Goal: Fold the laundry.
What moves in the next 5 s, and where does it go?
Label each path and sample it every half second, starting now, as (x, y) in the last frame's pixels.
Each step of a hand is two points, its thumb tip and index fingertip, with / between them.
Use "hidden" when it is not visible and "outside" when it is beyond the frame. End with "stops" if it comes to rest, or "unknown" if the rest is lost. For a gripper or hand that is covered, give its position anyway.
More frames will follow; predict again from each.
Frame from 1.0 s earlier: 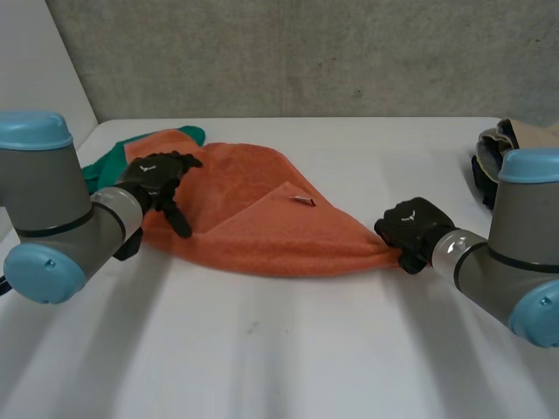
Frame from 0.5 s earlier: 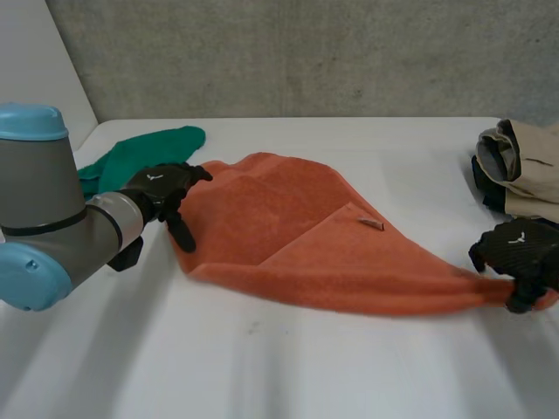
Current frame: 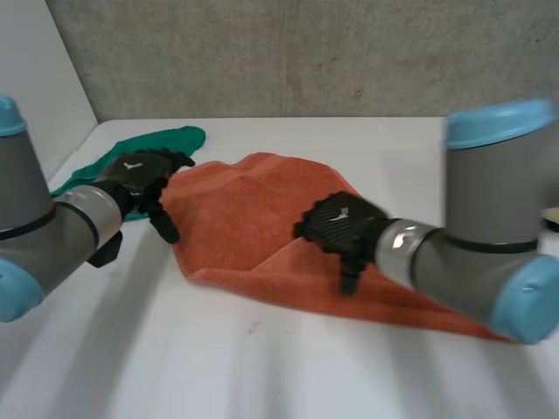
orange towel: (313, 245) (313, 245) (313, 253) (314, 260) (305, 237) (293, 205) (289, 228) (284, 239) (281, 213) (280, 167) (279, 140)
left black-gloved robot hand: (174, 239)/(192, 163) (140, 244)/(156, 166) (161, 274)/(178, 196) (183, 305)/(200, 227) (175, 215)/(187, 157) (161, 94)/(166, 63) (162, 150)/(168, 125) (151, 171)/(157, 147) (131, 142)/(137, 117) (111, 96)/(117, 72) (100, 82)/(106, 58)
right black-gloved robot hand: (347, 292)/(297, 234) (266, 273)/(245, 247) (271, 232)/(253, 207) (276, 191)/(261, 166) (322, 166)/(308, 141) (377, 145)/(363, 120) (361, 273)/(338, 223) (388, 302)/(364, 244) (428, 237)/(406, 185) (458, 151)/(437, 111) (474, 102)/(455, 73)

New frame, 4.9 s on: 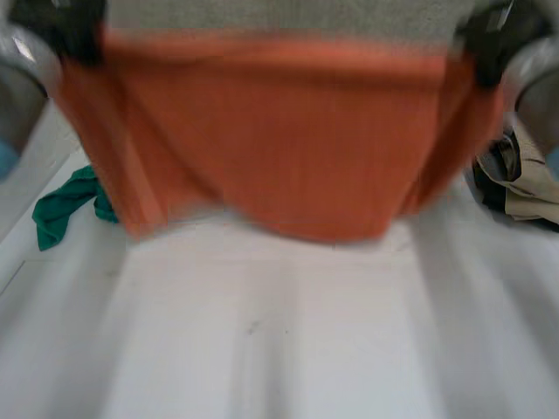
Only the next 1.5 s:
orange towel: (279, 131) (278, 176) (278, 205) (279, 209)
left black-gloved robot hand: (94, 59)/(101, 35) (121, 174)/(126, 152) (130, 248)/(137, 225) (121, 254)/(130, 230)
right black-gloved robot hand: (481, 82)/(462, 52) (444, 182)/(427, 157) (430, 247)/(414, 225) (444, 254)/(428, 232)

